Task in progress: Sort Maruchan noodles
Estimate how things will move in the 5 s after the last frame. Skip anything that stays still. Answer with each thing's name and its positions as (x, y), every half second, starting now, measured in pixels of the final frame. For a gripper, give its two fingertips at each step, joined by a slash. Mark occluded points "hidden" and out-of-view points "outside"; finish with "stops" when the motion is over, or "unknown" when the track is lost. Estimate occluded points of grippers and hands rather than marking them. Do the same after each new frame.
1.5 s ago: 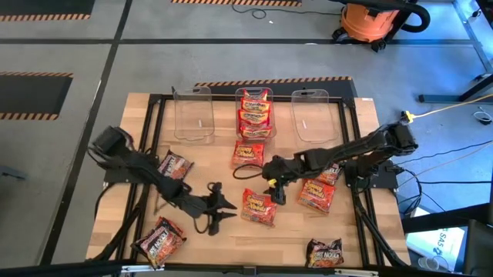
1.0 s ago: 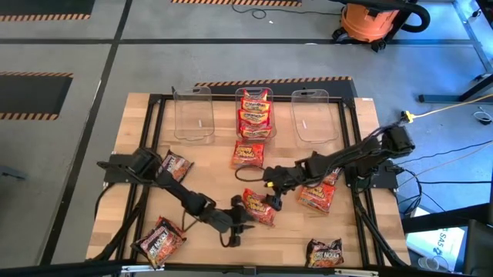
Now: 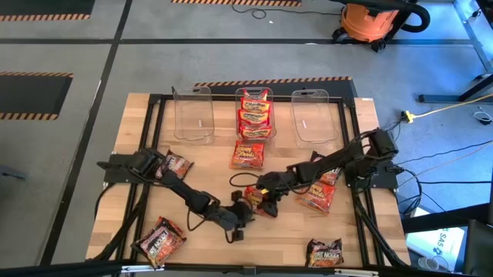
red-orange ramen packet: (260, 202) (279, 166) (298, 131) (311, 103) (307, 104) (307, 103) (309, 102) stops
robot's left gripper: (254, 214)/(255, 219) (234, 202)/(234, 208) (227, 177)/(227, 182) (226, 175)/(226, 180) (226, 175)/(226, 181) (228, 176)/(228, 181) (229, 178)/(228, 183) (229, 178)/(229, 184) (232, 191)/(232, 197) (239, 208)/(238, 214) (240, 207)/(240, 213)
robot's right gripper: (258, 208)/(258, 204) (271, 178)/(271, 172) (306, 112)/(309, 106) (308, 109)/(310, 104) (304, 109)/(306, 104) (305, 108)/(309, 98) (311, 106)/(316, 96) (310, 105)/(317, 95) (306, 161)/(309, 152) (317, 199)/(317, 199) (285, 200)/(285, 199)

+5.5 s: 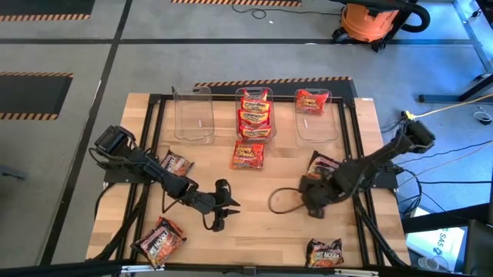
red-orange ramen packet: (317, 195) (297, 197) (264, 196) (265, 197) (266, 196) (267, 195) (267, 195) (267, 195) (276, 163) (296, 134) (319, 108)
robot's left gripper: (240, 206)/(240, 212) (242, 207)/(242, 212) (244, 203)/(244, 208) (257, 205)/(258, 210) (256, 204)/(257, 209) (256, 203)/(257, 208) (256, 203)/(257, 208) (255, 204)/(256, 210) (238, 191)/(238, 197) (225, 178)/(224, 184) (224, 177)/(224, 182)
robot's right gripper: (310, 195)/(310, 194) (300, 203)/(300, 202) (269, 195)/(269, 194) (268, 187)/(274, 175) (268, 195)/(273, 183) (268, 194)/(274, 183) (261, 205)/(264, 195) (262, 200)/(262, 197) (269, 171)/(269, 166) (299, 113)/(301, 108) (315, 116)/(316, 112)

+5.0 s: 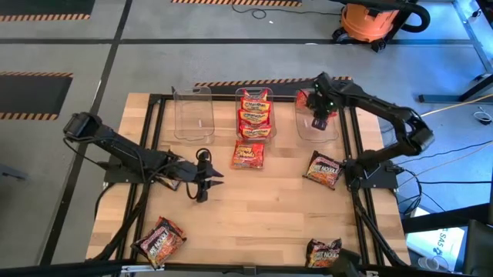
red-orange ramen packet: (248, 155) (248, 155) (248, 155) (248, 155) (248, 155) (248, 155) (248, 155) (248, 155) (248, 155) (250, 166) (252, 177)
robot's left gripper: (224, 177)/(224, 182) (224, 177)/(224, 182) (224, 177)/(224, 182) (225, 176)/(225, 182) (227, 179)/(227, 185) (229, 192)/(229, 198) (202, 185)/(204, 189) (223, 188)/(224, 193) (239, 167)/(242, 171) (252, 162)/(254, 166) (255, 188)/(256, 193)
robot's right gripper: (315, 116)/(316, 112) (309, 118)/(311, 112) (311, 111)/(315, 101) (313, 108)/(318, 98) (285, 133)/(289, 122) (267, 187)/(266, 174) (272, 194)/(273, 181) (272, 193)/(273, 180) (271, 187)/(273, 174) (270, 189)/(273, 176) (266, 186)/(270, 174)

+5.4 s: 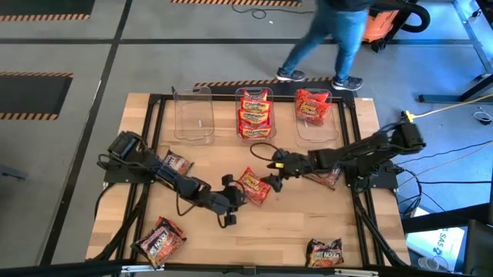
red-orange ramen packet: (253, 186) (254, 186) (255, 187) (258, 182) (265, 171) (301, 131) (316, 115) (314, 118) (313, 120) stops
robot's left gripper: (247, 197)/(247, 202) (246, 197)/(247, 202) (247, 196)/(248, 201) (246, 198)/(246, 204) (238, 203)/(238, 208) (239, 200)/(240, 205) stops
robot's right gripper: (260, 179)/(267, 167) (254, 185)/(260, 176) (248, 192)/(253, 184) (250, 191)/(252, 188) (266, 175)/(266, 171) (303, 129)/(305, 124) (314, 115)/(316, 109) (312, 123)/(313, 118) (312, 122)/(315, 111) (313, 122)/(317, 110) (312, 117)/(318, 105)

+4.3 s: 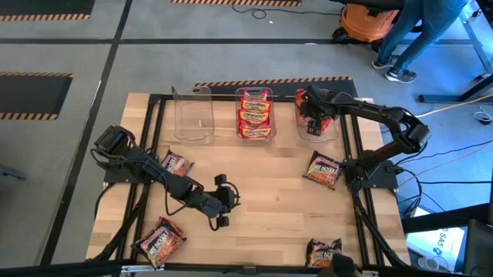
robot's right gripper: (311, 122)/(315, 110) (309, 118)/(314, 106) (312, 115)/(318, 103) (306, 129)/(311, 117) (302, 133)/(310, 123) (303, 130)/(312, 121) (300, 132)/(309, 123) (301, 135)/(308, 128) (308, 131)/(309, 131) (311, 127)/(311, 127) (310, 114)/(311, 112)

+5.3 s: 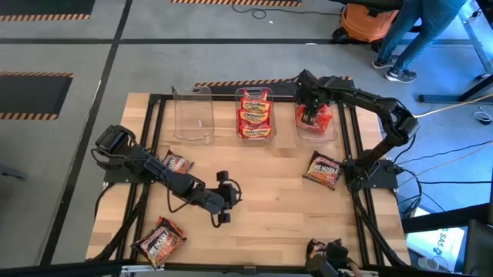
red-orange ramen packet: (165, 236) (165, 236) hidden hidden (165, 236) (165, 236) (164, 236) (178, 227) (213, 207) (218, 202) (219, 200)
black and orange noodle packet: (159, 243) (159, 243) (159, 243) (160, 243) (162, 244) (177, 242) (192, 239) (204, 239) (211, 240) stops
robot's left gripper: (242, 194)/(242, 199) (242, 194)/(242, 200) (218, 221)/(217, 227) (153, 254)/(155, 260) (147, 250)/(150, 255) (194, 215)/(195, 220) (162, 239)/(166, 242) (168, 219)/(170, 223) (211, 201)/(211, 206) (221, 207)/(221, 212) (208, 212)/(209, 218)
robot's right gripper: (308, 111)/(310, 103) (302, 120)/(307, 111) (268, 188)/(267, 176) (256, 211)/(255, 200) (252, 206)/(252, 195) (252, 206)/(252, 194) (251, 203)/(252, 192) (252, 203)/(252, 192) (252, 203)/(252, 192) (247, 197)/(249, 185) (225, 191)/(230, 180)

